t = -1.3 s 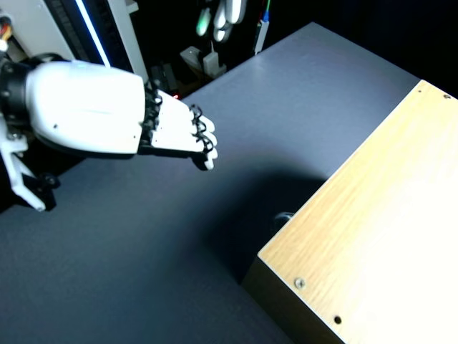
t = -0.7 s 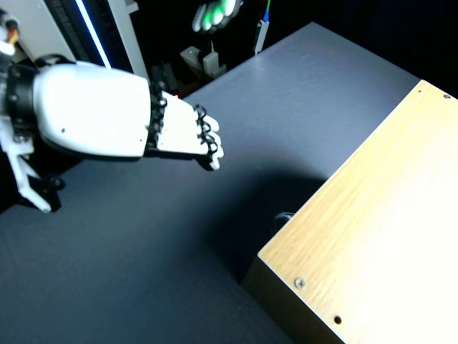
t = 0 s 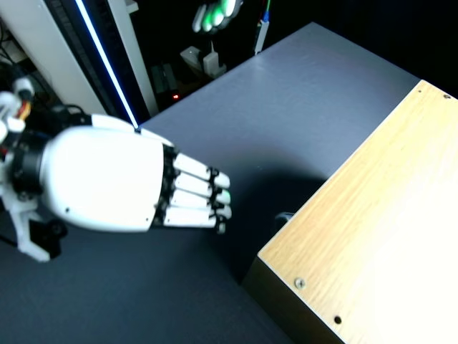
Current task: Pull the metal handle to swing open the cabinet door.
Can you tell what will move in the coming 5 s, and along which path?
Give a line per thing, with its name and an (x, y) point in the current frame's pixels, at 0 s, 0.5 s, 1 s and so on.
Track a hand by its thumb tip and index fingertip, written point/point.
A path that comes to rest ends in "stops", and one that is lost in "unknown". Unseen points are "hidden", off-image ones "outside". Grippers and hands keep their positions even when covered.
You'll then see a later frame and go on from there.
left robot hand: (172, 145)/(228, 181) (174, 160)/(228, 195) (175, 175)/(228, 209) (179, 189)/(230, 225) (192, 204)/(237, 246) (202, 219)/(242, 265) (196, 224)/(237, 268) (197, 194)/(236, 235) (202, 174)/(239, 213) (222, 188)/(253, 227) (237, 197)/(262, 235)

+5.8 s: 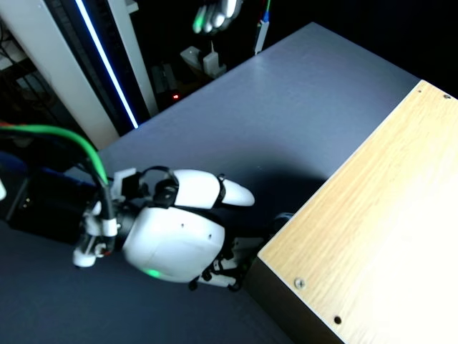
brown cabinet door with metal handle: (306, 201) (306, 201) (304, 199) (298, 193) (291, 183) (287, 177) (288, 178) (295, 189) (301, 196) (304, 199) (306, 201)
left robot hand: (254, 200)/(276, 238) (256, 196)/(280, 233) (252, 192)/(275, 229) (239, 184)/(262, 220) (229, 167)/(249, 202) (221, 152)/(239, 187) (212, 155)/(231, 193) (200, 185)/(229, 231) (207, 201)/(241, 247) (219, 209)/(252, 255) (220, 213)/(255, 260)

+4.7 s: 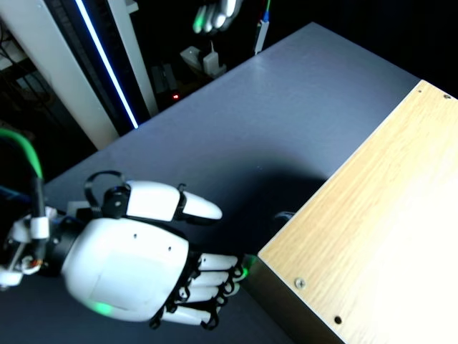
brown cabinet door with metal handle: (306, 201) (306, 201) (306, 201) (306, 201) (306, 201) (306, 201) (306, 201) (306, 201) (300, 193) (294, 185) (288, 178)
left robot hand: (221, 214)/(255, 261) (220, 212)/(255, 259) (218, 206)/(254, 252) (224, 188)/(256, 231) (234, 181)/(266, 222) (238, 199)/(267, 242) (246, 193)/(274, 233) (250, 195)/(277, 235) (239, 175)/(266, 213) (228, 156)/(255, 191) (218, 126)/(246, 160)

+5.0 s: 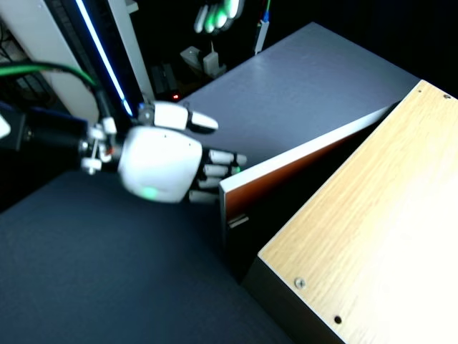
brown cabinet door with metal handle: (288, 178) (288, 178) (288, 178) (291, 183) (291, 184) (291, 184) (291, 184) (283, 162) (282, 148) (282, 145) (283, 139)
left robot hand: (218, 126)/(246, 160) (202, 140)/(232, 177) (190, 158)/(220, 199) (185, 179)/(223, 222) (184, 199)/(224, 243) (195, 217)/(235, 264) (204, 206)/(242, 250) (200, 172)/(238, 209) (191, 151)/(229, 188) (187, 139)/(224, 176) (185, 128)/(222, 164)

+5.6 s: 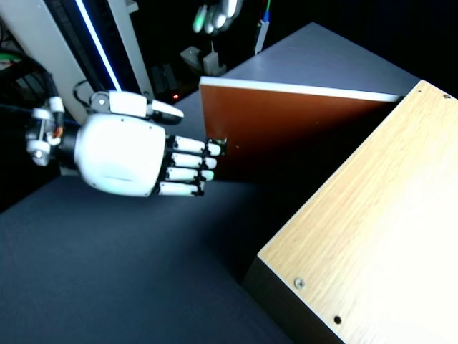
brown cabinet door with metal handle: (284, 133) (286, 125) (292, 115) (295, 111) (295, 111) (295, 111) (295, 111) (298, 109) (302, 105) (306, 103) (309, 102)
left robot hand: (183, 115)/(220, 150) (184, 96)/(223, 130) (185, 80)/(221, 111) (187, 71)/(221, 101) (192, 79)/(225, 108) (198, 94)/(232, 122) (206, 92)/(240, 118) (208, 82)/(240, 107) (206, 72)/(237, 95) (217, 68)/(248, 90) (223, 69)/(253, 90)

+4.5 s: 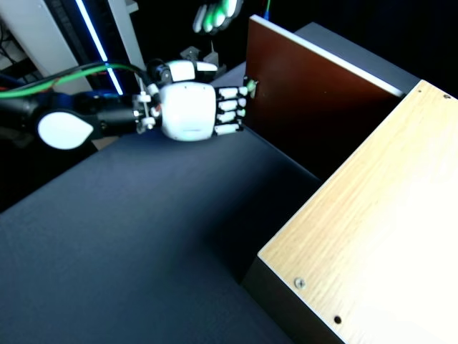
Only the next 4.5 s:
brown cabinet door with metal handle: (306, 103) (309, 102) (313, 100) (316, 99) (318, 98) stops
left robot hand: (217, 68)/(248, 90) (223, 69)/(253, 90) (227, 63)/(256, 84) (234, 67)/(264, 87) (238, 66)/(269, 86) (241, 61)/(272, 80) (240, 69)/(273, 89) (238, 84)/(273, 106) (233, 114)/(268, 138) (228, 144)/(264, 170)

